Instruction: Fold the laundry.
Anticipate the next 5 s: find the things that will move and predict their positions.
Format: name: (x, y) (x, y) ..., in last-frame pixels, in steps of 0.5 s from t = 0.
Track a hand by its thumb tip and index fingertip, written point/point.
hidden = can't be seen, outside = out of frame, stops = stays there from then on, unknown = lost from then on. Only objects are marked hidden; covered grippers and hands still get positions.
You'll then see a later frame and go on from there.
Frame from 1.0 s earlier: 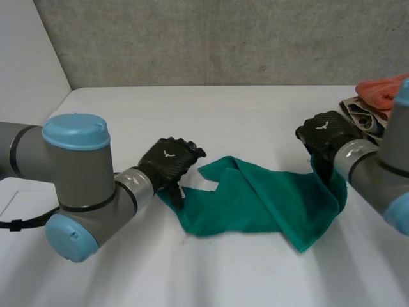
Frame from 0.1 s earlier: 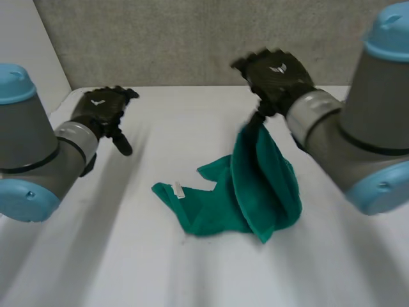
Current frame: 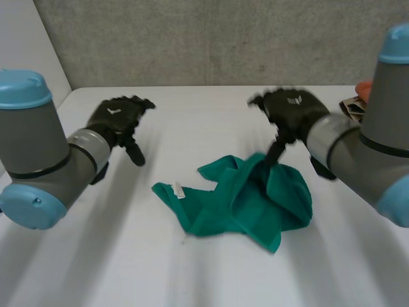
green towel: (243, 201) (242, 201) (240, 200) (227, 151) (204, 164) (208, 162) (206, 162) (211, 115) (196, 96) (192, 117) (197, 140)
left robot hand: (141, 163)/(154, 106) (194, 201)/(218, 147) (225, 213)/(240, 185) (174, 116)/(183, 95) (146, 151)/(159, 121) (129, 169)/(144, 116) (125, 187)/(139, 136) (151, 177)/(160, 132) (83, 54)/(93, 39) (84, 84)/(90, 76) (100, 131)/(106, 119)
right robot hand: (268, 164)/(249, 103) (311, 150)/(293, 98) (300, 198)/(291, 178) (268, 120)/(255, 101) (235, 147)/(219, 124) (256, 180)/(242, 145) (234, 162)/(224, 138) (235, 33)/(227, 13) (284, 31)/(278, 11) (291, 100)/(280, 82) (283, 169)/(270, 140)

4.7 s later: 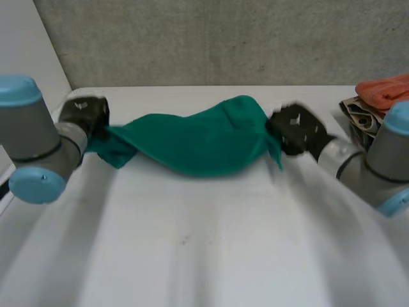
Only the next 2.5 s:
green towel: (193, 136) (200, 143) (194, 137) (203, 184) (207, 169) (207, 136)
left robot hand: (102, 137)/(106, 126) (99, 127)/(106, 115) (85, 124)/(89, 113) (69, 200)/(99, 179) (78, 189)/(105, 168) (93, 151)/(109, 133)
right robot hand: (283, 147)/(268, 130) (284, 183)/(271, 147) (300, 165)/(291, 144) (345, 203)/(314, 182) (341, 186)/(313, 164) (323, 150)/(305, 130)

